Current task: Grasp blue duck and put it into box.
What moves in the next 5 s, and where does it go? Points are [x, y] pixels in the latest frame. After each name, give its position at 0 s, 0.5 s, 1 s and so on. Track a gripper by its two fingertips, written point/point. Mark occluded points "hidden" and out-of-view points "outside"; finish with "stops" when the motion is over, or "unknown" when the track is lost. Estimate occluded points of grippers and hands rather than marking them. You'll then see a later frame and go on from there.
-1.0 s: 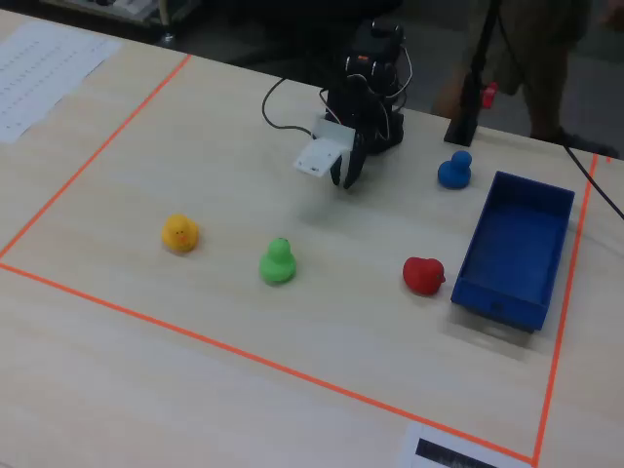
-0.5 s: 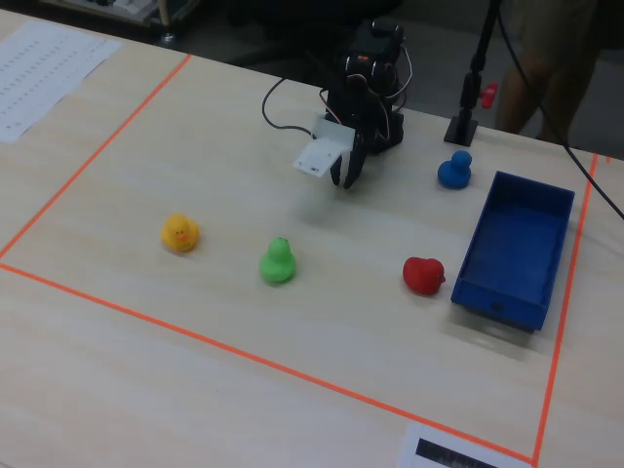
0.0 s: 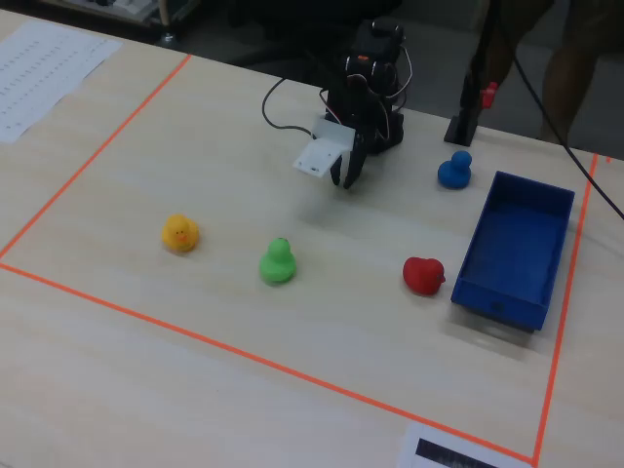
blue rubber duck: [454, 171] [454, 171] [454, 171] [454, 171] [454, 171] [451, 171] [443, 172] hidden hidden hidden [527, 226]
black robot gripper: [336, 184]/[346, 188] [338, 165]/[355, 173] [339, 146]/[364, 158] [390, 140]/[419, 147] [444, 147]/[475, 152] [448, 163]/[473, 167] [437, 169]/[458, 173] [472, 187]/[493, 191] [507, 205]/[528, 210] [456, 185]/[473, 188] [384, 156]/[395, 156]

